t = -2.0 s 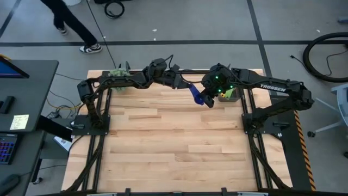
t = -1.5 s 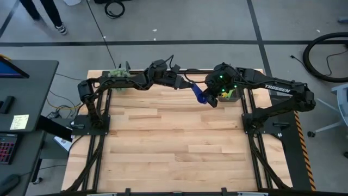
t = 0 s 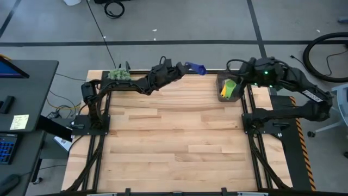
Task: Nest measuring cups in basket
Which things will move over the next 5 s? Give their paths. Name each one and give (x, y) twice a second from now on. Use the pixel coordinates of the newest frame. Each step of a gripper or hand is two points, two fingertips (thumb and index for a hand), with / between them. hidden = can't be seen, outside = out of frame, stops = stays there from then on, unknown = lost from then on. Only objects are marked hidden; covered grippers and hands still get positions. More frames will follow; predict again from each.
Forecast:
blue measuring cup: (197, 69) (210, 66) (227, 70) (228, 73) (229, 76) (231, 80) stops
robot's left gripper: (192, 66)/(192, 66) (204, 65)/(204, 65) (220, 68)/(220, 68) (220, 77)/(220, 77) (221, 75)/(221, 75) (225, 79)/(225, 78) (226, 80)/(226, 80) stops
robot's right gripper: (227, 77)/(229, 74) (244, 74)/(247, 70) (254, 74)/(257, 70) (254, 75)/(257, 71) (250, 89)/(251, 84) (241, 91)/(241, 86) (236, 92)/(236, 87) (236, 91)/(236, 86) (237, 89)/(237, 84) stops

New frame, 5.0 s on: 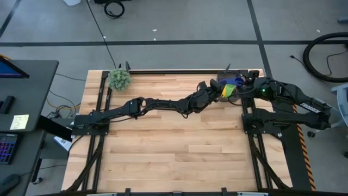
blue measuring cup: (233, 82) (235, 82) (236, 85) (234, 93) (233, 93) (232, 92) (235, 88) (235, 82) (236, 76) (238, 72) (239, 74)
robot's left gripper: (227, 82)/(227, 81) (228, 82)/(228, 82) (233, 88)/(234, 88) (232, 106)/(233, 106) (225, 106)/(225, 106) (222, 94)/(222, 94) (224, 92)/(224, 92) (223, 93)/(223, 93) (222, 94)/(222, 94) (220, 89)/(220, 89) (210, 72)/(210, 72)
robot's right gripper: (236, 87)/(237, 83) (236, 86)/(237, 85) (239, 90)/(239, 89) (238, 94)/(238, 93) (237, 97)/(237, 96) (236, 97)/(235, 96) (238, 93)/(238, 92) (236, 97)/(236, 96) (237, 87)/(237, 86) (238, 79)/(238, 79) (235, 80)/(236, 80)

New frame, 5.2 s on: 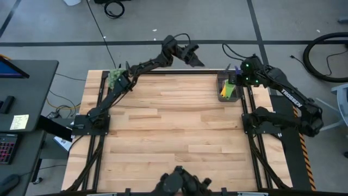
blue measuring cup: (238, 75) (235, 76) (232, 77) (228, 78) (225, 79) stops
hand on the left: outside (179, 188)/(175, 180) (180, 189)/(175, 181) (180, 190)/(175, 182) (181, 191)/(176, 183) (181, 191)/(176, 183) (181, 190)/(176, 182) (183, 190)/(178, 182) (188, 193)/(185, 187) (193, 190)/(184, 183) outside
robot's left gripper: (204, 66)/(204, 66) (197, 57)/(197, 57) (194, 55)/(194, 55) (194, 55)/(194, 55) (197, 60)/(197, 60) (197, 60)/(197, 60) (197, 60)/(197, 60) (198, 62)/(198, 62) (208, 69)/(208, 69) (205, 61)/(205, 61) (209, 53)/(209, 53)
robot's right gripper: (233, 82)/(234, 82) (235, 82)/(235, 82) (222, 79)/(222, 80) (224, 84)/(224, 84) (228, 86)/(228, 85) (228, 87)/(228, 87) (227, 88)/(227, 86) (228, 83)/(229, 81) (231, 88)/(232, 88) (230, 84)/(231, 84) (234, 74)/(234, 74)

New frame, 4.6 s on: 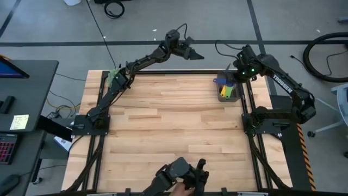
robot's left gripper: (204, 59)/(204, 59) (208, 55)/(208, 55) (206, 62)/(206, 62) (206, 66)/(206, 66) (206, 68)/(206, 68) (205, 67)/(205, 68) stops
robot's right gripper: (230, 83)/(231, 83) (234, 75)/(234, 75) (231, 84)/(232, 84) (221, 79)/(221, 79) (216, 74)/(216, 74) (217, 78)/(217, 78) (218, 83)/(219, 83) (219, 86)/(219, 86) (224, 80)/(224, 79) (229, 81)/(231, 80) (230, 86)/(232, 84)

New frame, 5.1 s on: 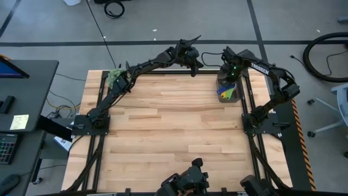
blue measuring cup: (226, 87) (226, 86) (223, 81) (222, 79) (222, 80) (222, 81) (222, 82) (222, 83) stops
green measuring cup: (230, 89) (229, 88) (226, 85) (224, 83) (224, 84) stops
yellow measuring cup: (227, 90) (226, 90) (223, 86) (221, 84) (222, 84) (222, 85) stops
robot's left gripper: (204, 66)/(204, 66) (204, 66)/(204, 66) (204, 66)/(204, 66) (204, 66)/(204, 66) (204, 65)/(204, 66) (203, 66)/(203, 66) (204, 66)/(204, 66) (204, 66)/(204, 66) (207, 70)/(207, 70) (208, 77)/(209, 77) (211, 82)/(211, 83)
robot's right gripper: (229, 85)/(231, 83) (229, 82)/(231, 80) (229, 80)/(231, 77) (228, 80)/(230, 78) (217, 76)/(218, 73) (212, 76)/(214, 74) (212, 83)/(213, 81) (215, 87)/(216, 85) (220, 83)/(220, 81) (228, 91)/(229, 91) (230, 94)/(232, 94)

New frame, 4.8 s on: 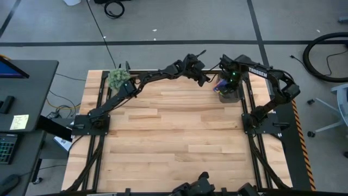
robot's left gripper: (210, 80)/(210, 80) (213, 85)/(213, 86) (213, 86)/(213, 86) (210, 79)/(210, 79) (211, 75)/(211, 75) (207, 70)/(207, 70) (207, 69)/(207, 69) (207, 70)/(207, 70) (207, 74)/(207, 74) (199, 75)/(199, 75) (204, 86)/(204, 86)
robot's right gripper: (230, 93)/(231, 92) (227, 95)/(229, 94) (224, 93)/(226, 92) (216, 94)/(217, 94) (216, 78)/(217, 77) (212, 79)/(213, 78) (212, 82)/(213, 81) (220, 86)/(220, 85) (223, 93)/(223, 92) (227, 96)/(228, 96) (232, 90)/(232, 90)

